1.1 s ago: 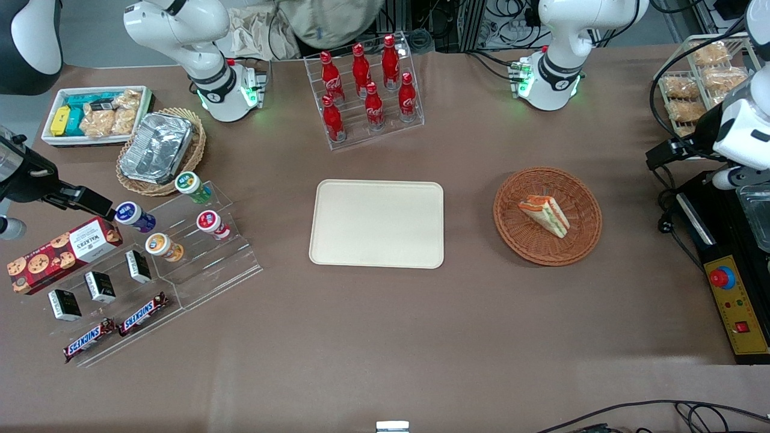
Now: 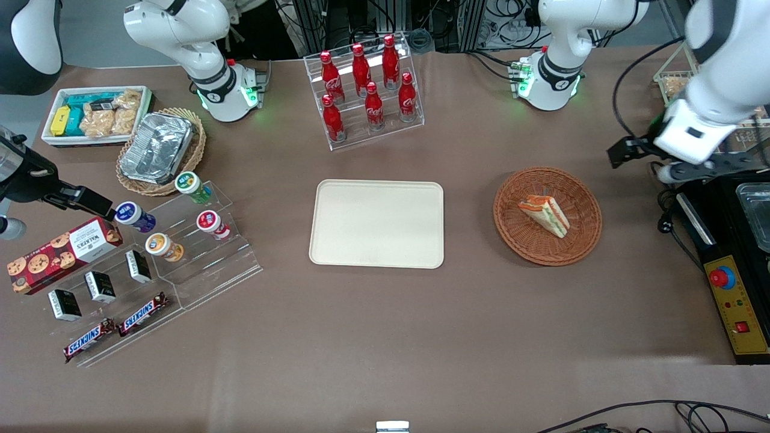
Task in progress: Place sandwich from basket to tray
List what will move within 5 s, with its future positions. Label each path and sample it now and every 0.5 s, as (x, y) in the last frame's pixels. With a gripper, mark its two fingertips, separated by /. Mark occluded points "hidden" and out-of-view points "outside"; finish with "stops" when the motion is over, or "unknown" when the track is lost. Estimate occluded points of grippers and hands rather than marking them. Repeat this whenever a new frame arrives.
triangular sandwich: (545, 215) (545, 215) (545, 215) (545, 215) (545, 215) (545, 215) (545, 215) (545, 215) (545, 215) (555, 210) (576, 198)
gripper: (612, 165)/(655, 157) (577, 176)/(610, 163) (555, 199)/(579, 179) (552, 209)/(574, 188) (545, 217)/(563, 195) (546, 221)/(563, 198) (546, 221)/(564, 197) (539, 221)/(555, 197) (537, 217)/(546, 204) (548, 209)/(553, 202) (576, 192)/(581, 186)

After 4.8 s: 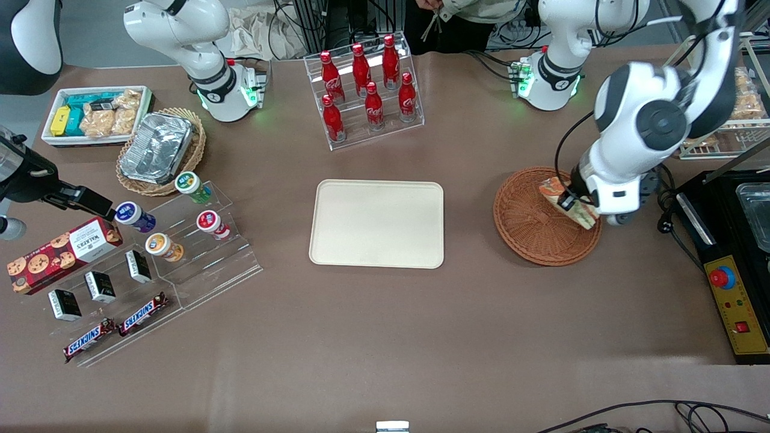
triangular sandwich: (569, 202) (586, 192) (547, 201) (507, 210) (467, 220) (435, 228) (425, 232) stops
gripper: (565, 199)/(570, 193) (580, 185)/(586, 180) (538, 176)/(545, 172) (500, 188)/(507, 186) (458, 201)/(464, 201) (429, 209)/(435, 210) (419, 217)/(425, 218) (422, 220)/(447, 223) (489, 221)/(528, 222) (590, 218)/(633, 209) (612, 194)/(656, 182)

